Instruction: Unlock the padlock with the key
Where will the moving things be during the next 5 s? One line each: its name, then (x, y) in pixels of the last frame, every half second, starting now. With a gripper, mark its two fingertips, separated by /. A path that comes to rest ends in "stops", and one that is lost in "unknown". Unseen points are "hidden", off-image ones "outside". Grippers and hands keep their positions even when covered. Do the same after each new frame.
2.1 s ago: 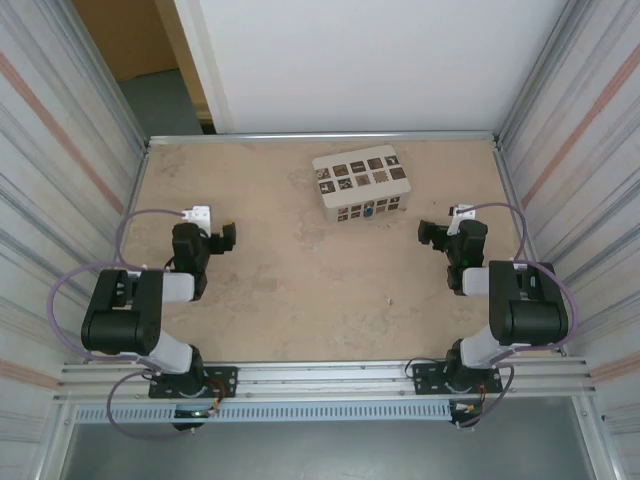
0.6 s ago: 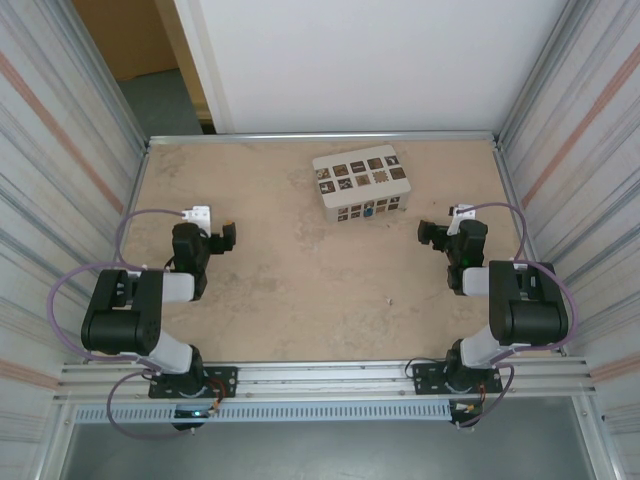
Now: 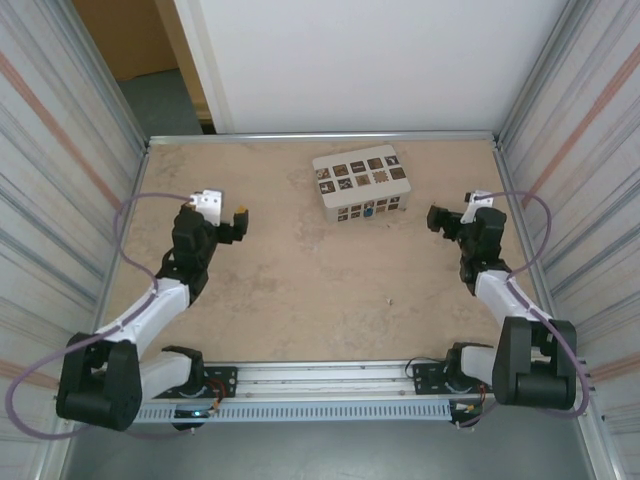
white box with picture tiles: (362, 183) (362, 183) (362, 183) (362, 183) (362, 183) (359, 185) (344, 200) (342, 203) (339, 206) stops
small blue padlock: (368, 211) (368, 211) (368, 211) (368, 211) (368, 211) (365, 213) (341, 230) (338, 233) (334, 237) stops
robot's left gripper: (204, 203)/(240, 209) (237, 206)/(270, 205) (280, 204)/(307, 197) (307, 197)/(330, 188) (321, 197)/(343, 188) (319, 197)/(341, 187) (303, 202)/(328, 192) (295, 207)/(320, 198) (285, 206)/(310, 196) (265, 229)/(292, 222) (263, 272)/(288, 263)
robot's right gripper: (437, 207)/(471, 212) (429, 188)/(456, 199) (414, 179)/(437, 192) (394, 177)/(417, 189) (386, 172)/(407, 183) (380, 179)/(402, 186) (362, 206)/(386, 212) (352, 224)/(378, 228) (362, 227)/(390, 231) (385, 262)/(414, 267) (388, 298)/(406, 301)

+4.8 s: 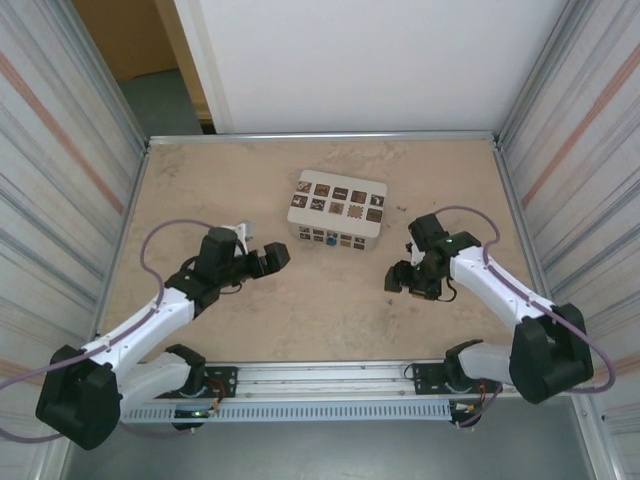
small metal key: (388, 300) hidden hidden hidden (378, 284) (359, 255) (348, 246) (343, 246) (342, 243) (335, 238) (332, 236)
robot's left gripper: (262, 261)/(288, 253) (263, 272)/(288, 262) (263, 271)/(288, 261) (262, 271)/(287, 261) (261, 266)/(286, 257) (283, 243)/(299, 239) (325, 233)/(337, 234) (337, 239)/(344, 240) (343, 238)/(343, 238) (328, 230)/(328, 230) (329, 232)/(329, 232)
robot's right gripper: (390, 289)/(411, 293) (387, 304)/(400, 306) (387, 301)/(394, 302) (391, 303)/(391, 303) (380, 288)/(381, 288) (362, 253)/(362, 253) (349, 251)/(350, 251) (346, 251)/(346, 251) (344, 248)/(347, 248) (346, 234)/(352, 231) (330, 245)/(334, 242)

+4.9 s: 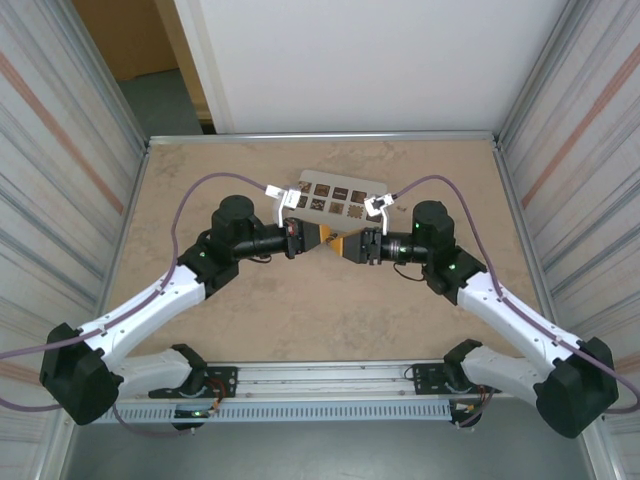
small metal key: (332, 236) (332, 236) (332, 236) (332, 236) (333, 236) (334, 237) (347, 231) (353, 217) (352, 212) (345, 216) (341, 218)
robot's left gripper: (329, 232)/(329, 232) (330, 231)/(330, 231) (330, 232)/(331, 232) (330, 232)/(330, 232) (330, 231)/(330, 231) (325, 228)/(332, 232) (290, 234)/(314, 240) (288, 255)/(315, 257) (299, 249)/(324, 252) (307, 248)/(326, 250) (310, 248)/(326, 250)
robot's right gripper: (332, 244)/(336, 241) (328, 245)/(331, 243) (328, 241)/(329, 240) (328, 241)/(329, 240) (328, 242)/(329, 241) (332, 242)/(332, 242) (349, 236)/(349, 236) (355, 218)/(355, 218) (353, 218)/(354, 219) (346, 223)/(346, 223) (343, 224)/(343, 224)

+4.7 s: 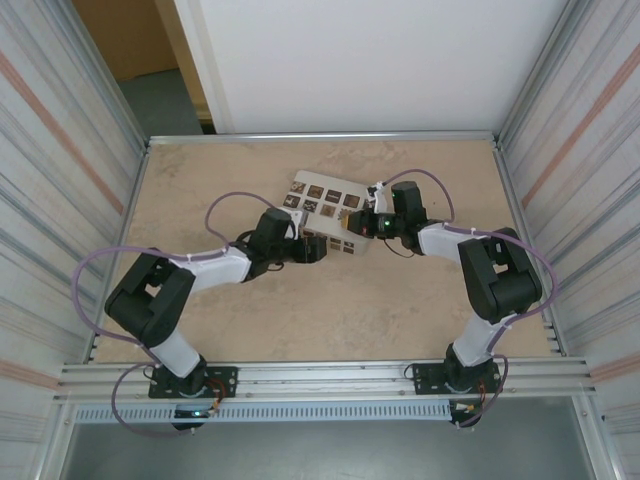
white box with picture tiles: (328, 212) (328, 212) (328, 212) (329, 211) (329, 211) (329, 211) (330, 210) (334, 217) (336, 220) stops
small metal key: (341, 218) (341, 218) (341, 218) (341, 218) (341, 218) (340, 218) (338, 222) (350, 243) (352, 257) (350, 270) (348, 272)
robot's left gripper: (308, 246)/(326, 247) (310, 246)/(325, 248) (314, 243)/(326, 245) (318, 242)/(328, 244) (321, 242)/(329, 243) (323, 242)/(331, 243) (324, 242)/(330, 243) (324, 246)/(329, 246) (328, 252)/(333, 251) stops
robot's right gripper: (343, 224)/(343, 224) (343, 224)/(343, 224) (343, 224)/(343, 224) (343, 224)/(343, 224) (343, 224)/(343, 224) (343, 224)/(343, 224) (340, 229)/(340, 229) (353, 243)/(353, 243) (356, 279)/(356, 279) (353, 279)/(353, 279) (346, 274)/(346, 274)

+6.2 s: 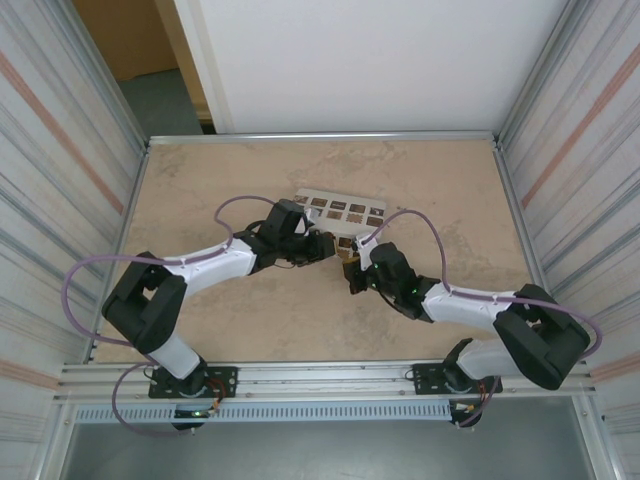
small metal key: (342, 258) (340, 256) (340, 256) (339, 256) (339, 256) (339, 254) (339, 248) (338, 241) (340, 236) (352, 225) (350, 219)
robot's left gripper: (331, 253)/(336, 252) (331, 254)/(336, 252) (331, 253)/(336, 251) (331, 253)/(336, 251) (331, 253)/(336, 251) (331, 252)/(336, 250) (331, 249)/(336, 247) (339, 248)/(339, 248) (329, 252)/(333, 250) (307, 255)/(324, 255) (312, 257)/(329, 259)
robot's right gripper: (345, 263)/(345, 262) (343, 261)/(343, 261) (342, 261)/(342, 261) (342, 260)/(342, 260) (343, 260)/(343, 260) (342, 258)/(342, 258) (342, 254)/(343, 254) (340, 243)/(340, 243) (345, 243)/(345, 243) (354, 226)/(354, 226) (350, 226)/(350, 226)

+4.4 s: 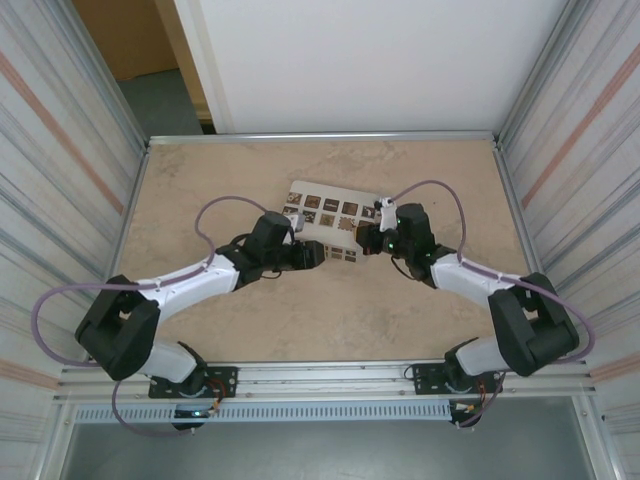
small metal key: (353, 226) (350, 219) (350, 219) (351, 219) (351, 222) (350, 230) (350, 260) (350, 277) (346, 271) (344, 261) (340, 254)
robot's left gripper: (308, 255)/(324, 254) (311, 256)/(329, 258) (316, 256)/(331, 257) (322, 253)/(332, 254) (325, 253)/(333, 254) (327, 252)/(332, 252) (327, 257)/(333, 256) (333, 258)/(338, 255) stops
robot's right gripper: (355, 230)/(355, 230) (350, 226)/(350, 226) (350, 226)/(350, 226) (352, 226)/(352, 226) (352, 226)/(352, 226) (351, 235)/(352, 235) (352, 268)/(352, 268) (351, 280)/(351, 280) (348, 273)/(348, 273) (348, 267)/(348, 267) (345, 264)/(345, 264)

